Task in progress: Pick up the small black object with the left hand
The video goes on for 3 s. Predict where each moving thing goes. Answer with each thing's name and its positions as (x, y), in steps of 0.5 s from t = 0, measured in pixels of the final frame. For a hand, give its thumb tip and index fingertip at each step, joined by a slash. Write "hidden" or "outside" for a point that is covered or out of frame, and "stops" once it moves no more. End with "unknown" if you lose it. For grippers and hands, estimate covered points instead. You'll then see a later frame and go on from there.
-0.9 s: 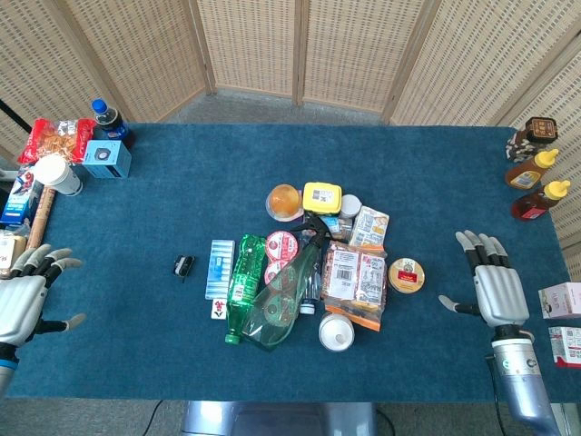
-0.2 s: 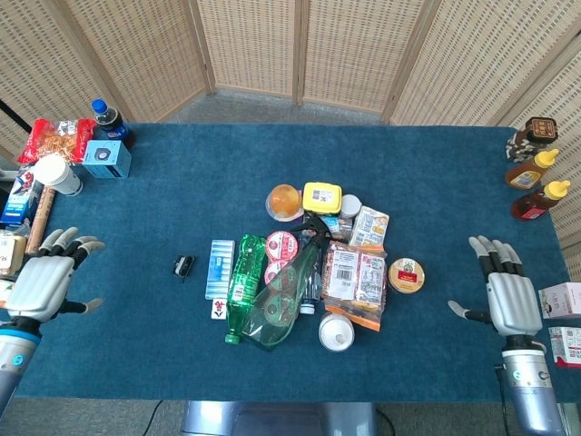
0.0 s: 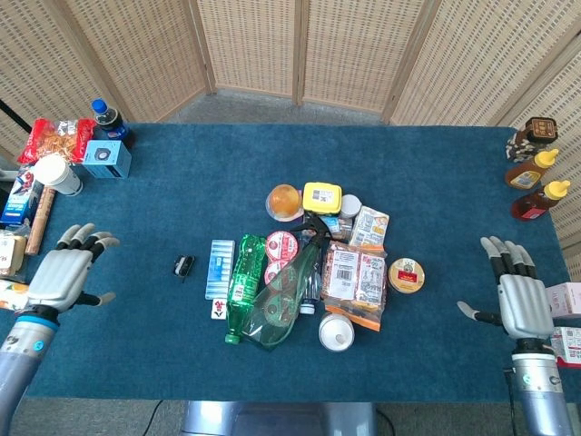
small black device: (183, 266) (183, 266) (183, 266) (183, 266) (178, 272) (171, 257) (161, 227)
left robot hand: (113, 295)/(118, 242) (157, 288)/(165, 243) (182, 289)/(191, 246) (186, 288)/(192, 253) (184, 286)/(184, 261) (181, 270)/(178, 243) (173, 241)/(166, 213)
right robot hand: (458, 303)/(483, 239) (475, 304)/(505, 240) (486, 305)/(518, 242) (497, 307)/(534, 243) (496, 306)/(533, 244) (490, 308)/(526, 247) (486, 309)/(520, 249)

